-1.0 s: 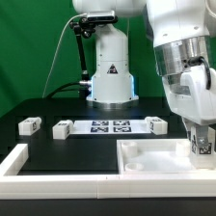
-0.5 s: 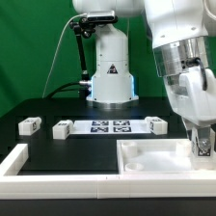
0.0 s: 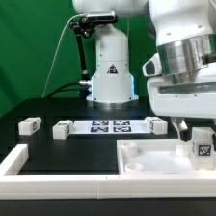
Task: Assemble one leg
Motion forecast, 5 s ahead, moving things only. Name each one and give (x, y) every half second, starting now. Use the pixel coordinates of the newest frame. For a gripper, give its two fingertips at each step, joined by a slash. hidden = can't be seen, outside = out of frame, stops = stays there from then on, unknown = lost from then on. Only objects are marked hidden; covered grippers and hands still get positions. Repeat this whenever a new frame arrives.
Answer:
gripper: (188, 140)/outside (192, 142)/outside (183, 146)/outside (193, 145)/(211, 142) (192, 144)/(210, 143) (193, 143)/(208, 145) (198, 142)/(206, 145) (196, 140)/(212, 148) (191, 139)/outside (188, 141)/outside (185, 144)/outside

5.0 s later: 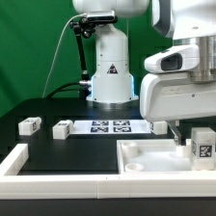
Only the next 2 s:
white tagged table leg: (203, 149) (203, 149) (202, 149) (194, 149) (183, 149)
white square tabletop: (168, 158) (168, 158) (168, 158) (161, 157) (152, 156)
gripper: (185, 144)/outside (195, 143)/(213, 141) (194, 143)/(212, 142) (186, 142)/(204, 143) (173, 140)/(190, 144)

